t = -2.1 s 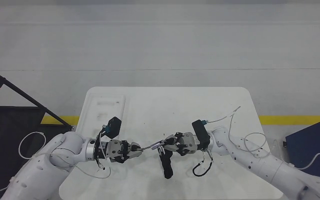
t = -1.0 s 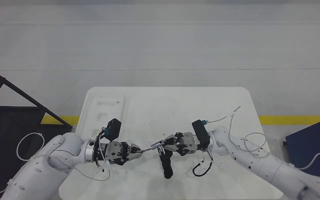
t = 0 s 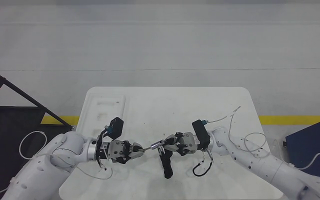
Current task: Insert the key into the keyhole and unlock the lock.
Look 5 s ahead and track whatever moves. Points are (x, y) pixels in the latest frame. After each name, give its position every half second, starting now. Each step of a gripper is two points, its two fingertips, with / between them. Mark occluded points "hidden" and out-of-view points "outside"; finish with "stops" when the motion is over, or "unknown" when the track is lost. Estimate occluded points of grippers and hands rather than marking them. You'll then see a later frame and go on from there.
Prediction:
small metal key: (146, 149) (147, 148) (145, 148) (145, 149) (145, 149) (146, 148) (148, 147) (150, 147) (150, 140) (149, 136) (147, 134)
robot's left gripper: (145, 152)/(145, 153) (144, 151)/(144, 151) (144, 152)/(144, 153) (143, 152)/(143, 152) (143, 153)/(143, 153) (144, 152)/(144, 152) (146, 151)/(146, 151) (149, 151)/(149, 151) (151, 141)/(151, 142) (147, 129)/(147, 130) (145, 131)/(145, 131)

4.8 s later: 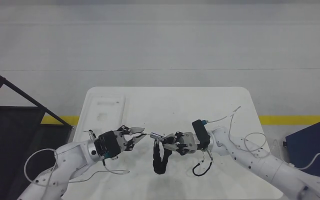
small metal key: (147, 134) (147, 135) (147, 136) (147, 137) (149, 117) (145, 105) (139, 106) (141, 106) (146, 104) (155, 104) (164, 116)
black sleeved chain lock: (161, 154) (162, 152) (162, 151) (163, 149) (164, 130) (161, 119) (155, 121) (155, 123) (154, 125) (153, 134) (158, 145)
robot's left gripper: (145, 129)/(145, 129) (145, 135)/(145, 135) (144, 134)/(146, 138) (125, 109)/(141, 139) (122, 114)/(129, 142) (130, 120)/(132, 142) (145, 116)/(150, 141) (154, 117)/(157, 125) (148, 116)/(148, 117) (137, 134)/(138, 135) (141, 151)/(141, 151)
robot's right gripper: (162, 145)/(162, 144) (162, 145)/(162, 144) (162, 145)/(162, 144) (163, 138)/(163, 138) (169, 114)/(169, 113) (159, 105)/(160, 105) (154, 107)/(154, 106) (154, 109)/(154, 108) (160, 107)/(160, 107) (165, 107)/(165, 107) (174, 123)/(174, 123)

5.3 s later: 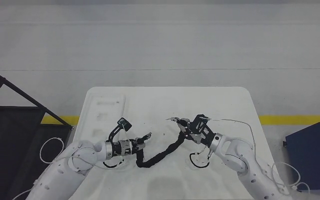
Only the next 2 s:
small metal key: (170, 119) (172, 116) (171, 111) (166, 114) (159, 115)
black sleeved chain lock: (162, 147) (169, 144) stops
robot's left gripper: (145, 144)/(145, 144) (154, 133)/(162, 140) (141, 113)/(153, 135) (133, 109)/(143, 130) (133, 109)/(143, 130)
robot's right gripper: (178, 122)/(178, 122) (180, 120)/(180, 119) (179, 113)/(180, 112) (170, 114)/(170, 114) (169, 118)/(169, 118)

